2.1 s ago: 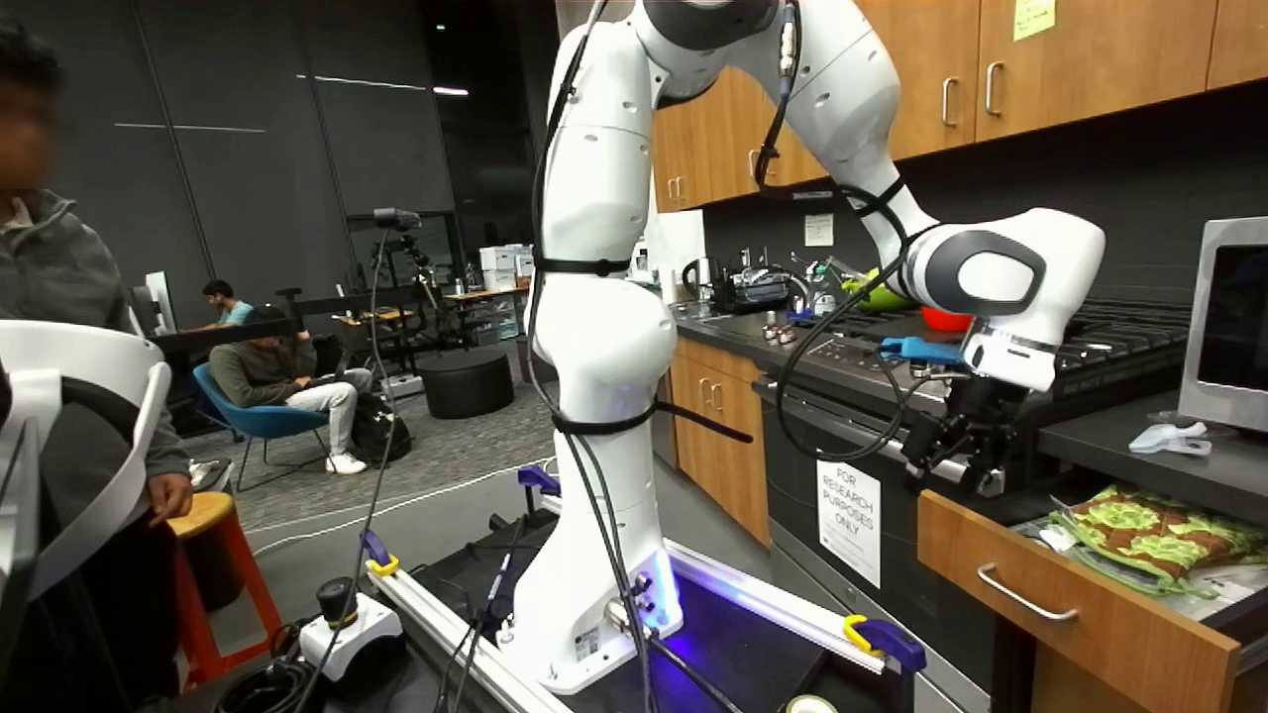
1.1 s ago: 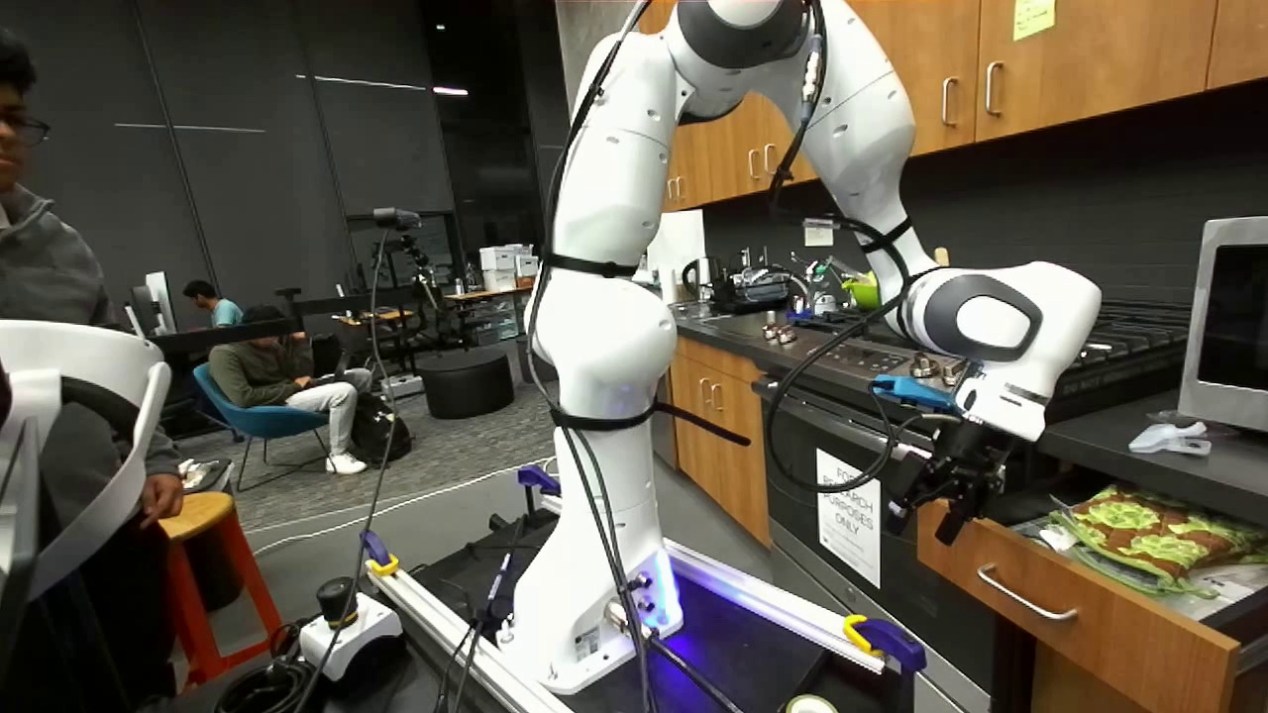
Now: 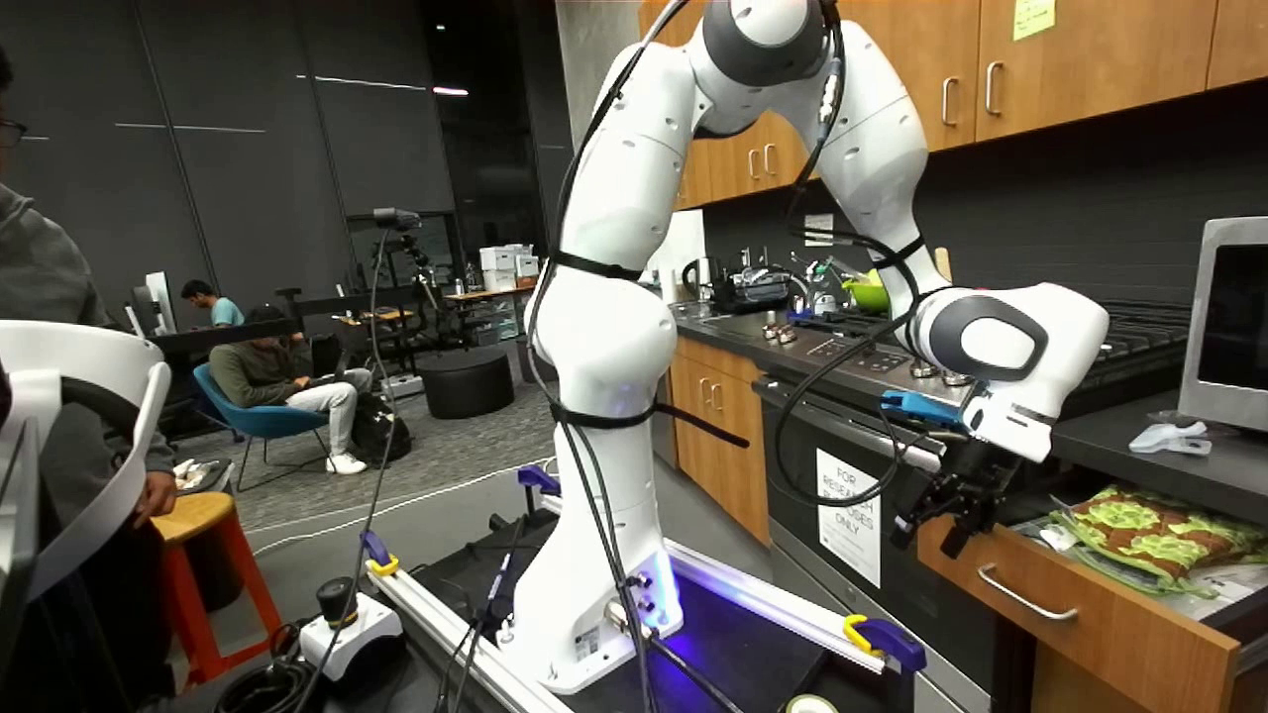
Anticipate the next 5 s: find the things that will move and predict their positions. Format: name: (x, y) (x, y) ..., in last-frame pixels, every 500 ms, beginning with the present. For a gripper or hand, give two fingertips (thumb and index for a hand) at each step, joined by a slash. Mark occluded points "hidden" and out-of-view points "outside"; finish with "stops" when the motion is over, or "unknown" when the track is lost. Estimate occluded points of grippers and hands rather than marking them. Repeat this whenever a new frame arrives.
wooden drawer with metal handle: (1096, 580) (1096, 580) (1106, 576) (1109, 575) (1117, 570) (1129, 562) stops
gripper: (899, 545)/(946, 553) (904, 561)/(950, 569) (920, 541)/(970, 543) (938, 529)/(990, 527) (944, 524)/(1000, 523) (987, 504)/(1046, 498) (1008, 507)/(1070, 501) (982, 519)/(1043, 510) (944, 512)/(1001, 505) (913, 523)/(963, 519) (925, 540)/(976, 536)

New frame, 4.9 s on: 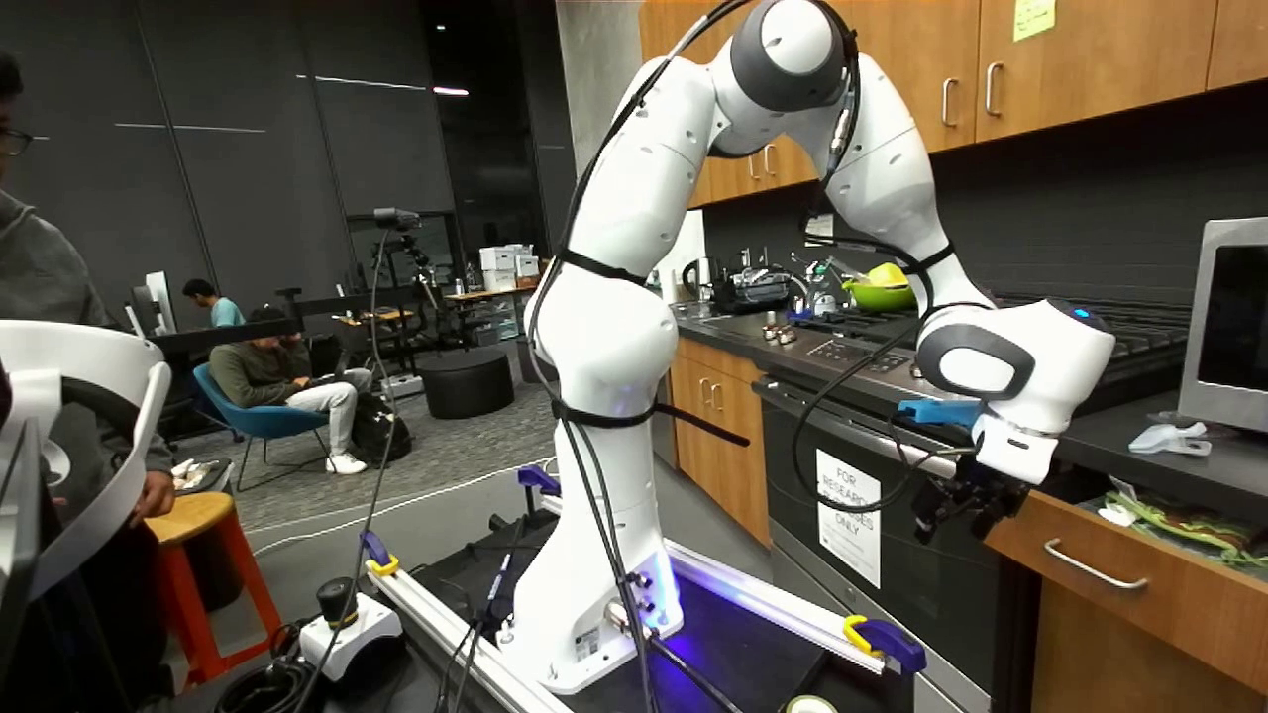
wooden drawer with metal handle: (1133, 558) (1133, 558) (1137, 556) (1154, 548) (1164, 542) stops
human hand on the left: outside (56, 505)/(74, 515) (75, 497)/(93, 520) (114, 483)/(159, 518) (93, 507)/(130, 539) (160, 485)/(193, 512) (94, 425)/(120, 435) outside outside outside outside
gripper: (922, 538)/(972, 534) (941, 555)/(991, 550) (961, 565)/(1013, 560) (1016, 536)/(1071, 527) (1044, 528)/(1103, 519) (1054, 538)/(1116, 533) (1047, 531)/(1113, 530) (1045, 530)/(1110, 528) (1042, 550)/(1110, 550) (1039, 553)/(1115, 555) (1068, 507)/(1155, 506)

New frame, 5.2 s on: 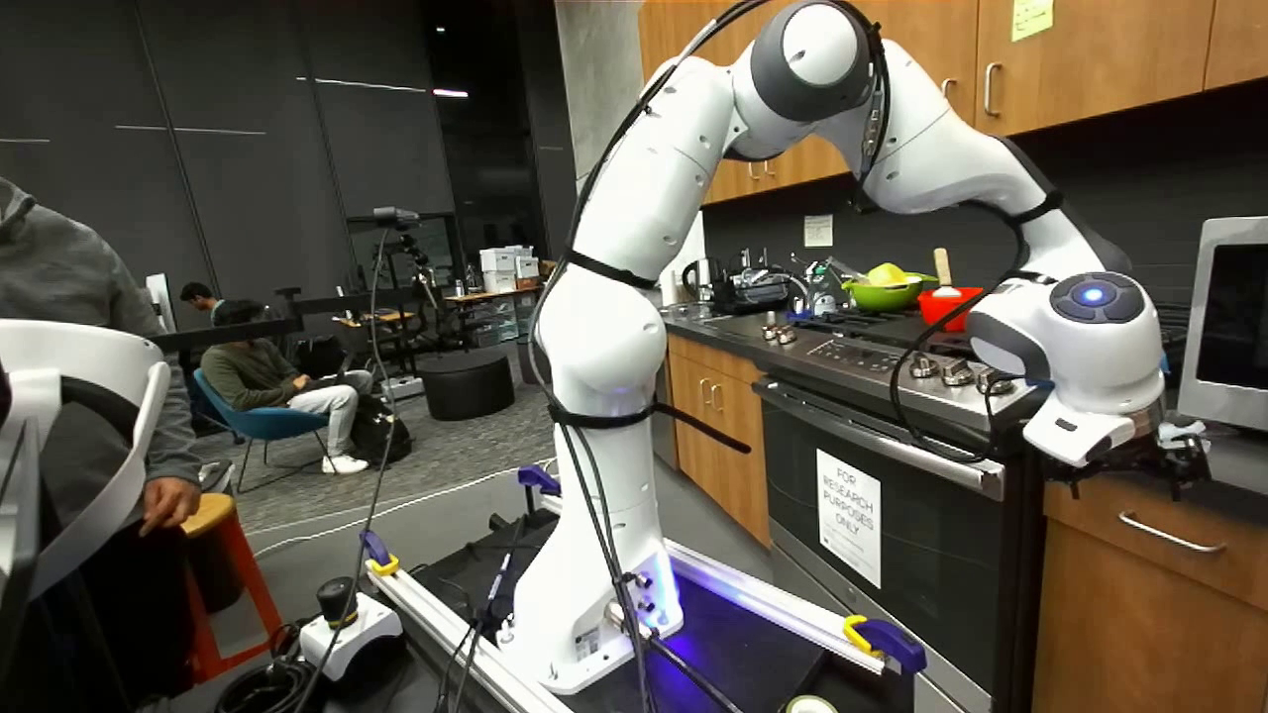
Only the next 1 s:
human hand on the right: (149, 513)/(141, 535) (98, 567)/(92, 589) outside

